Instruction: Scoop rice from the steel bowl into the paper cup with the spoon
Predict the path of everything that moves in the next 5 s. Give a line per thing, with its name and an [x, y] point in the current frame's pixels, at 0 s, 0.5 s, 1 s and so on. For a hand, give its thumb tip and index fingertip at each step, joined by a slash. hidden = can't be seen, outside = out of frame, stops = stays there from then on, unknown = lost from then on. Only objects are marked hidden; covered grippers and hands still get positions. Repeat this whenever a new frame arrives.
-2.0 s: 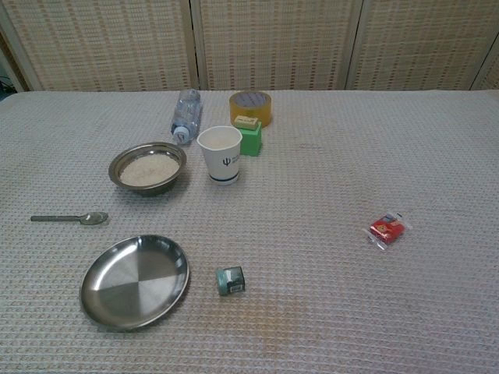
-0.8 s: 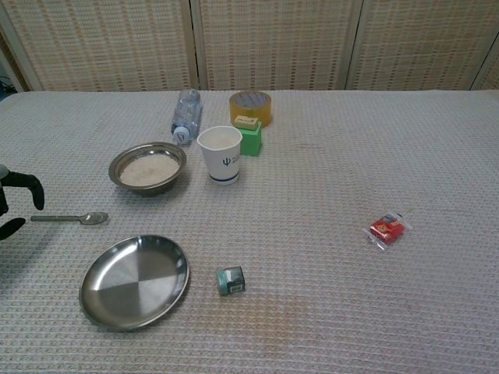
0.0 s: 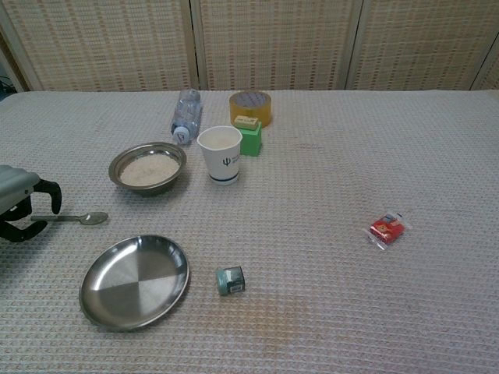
clear plastic spoon: [73, 218] [73, 218] [73, 219] [71, 219] [67, 211] [67, 182] [103, 154] [112, 142] [128, 148] [117, 148] [120, 160]
left robot hand: [46, 223]/[56, 213] [48, 224]/[57, 214] [47, 223]/[53, 215] [46, 222]/[50, 215] [41, 213]/[45, 206] [40, 183]/[44, 176] [76, 151]/[80, 144] [82, 135]/[87, 127] [104, 139]/[110, 132] [94, 139]/[101, 132] [98, 151]/[105, 145]

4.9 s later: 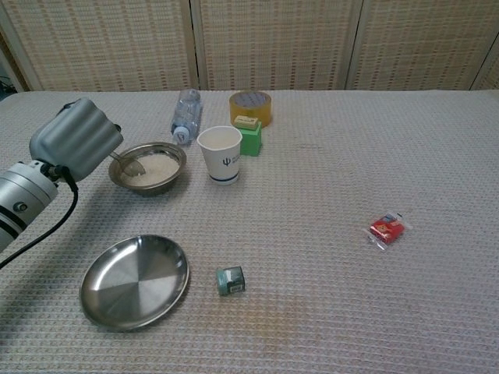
clear plastic spoon: [119, 158] [124, 165] [120, 161] [108, 157] [114, 140] [139, 122] [166, 115] [181, 120] [188, 119] [194, 115] [188, 124]
left robot hand: [97, 150]/[104, 143] [101, 157]/[108, 150] [92, 154]/[98, 146] [80, 153]/[83, 146] [87, 135]/[89, 128] [112, 111]/[115, 105] [138, 102]/[140, 97] [155, 106]/[156, 102] [164, 104]/[166, 98] [171, 98]/[174, 90] [162, 108]/[166, 100]

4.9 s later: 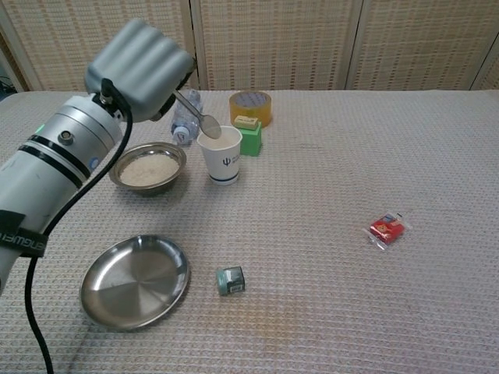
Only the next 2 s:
clear plastic spoon: [197, 115] [150, 164] [122, 214] [123, 257] [122, 277]
left robot hand: [173, 98]/[177, 90] [119, 150]/[124, 144] [88, 201]/[94, 196] [89, 237]/[108, 211] [85, 246]/[123, 188]

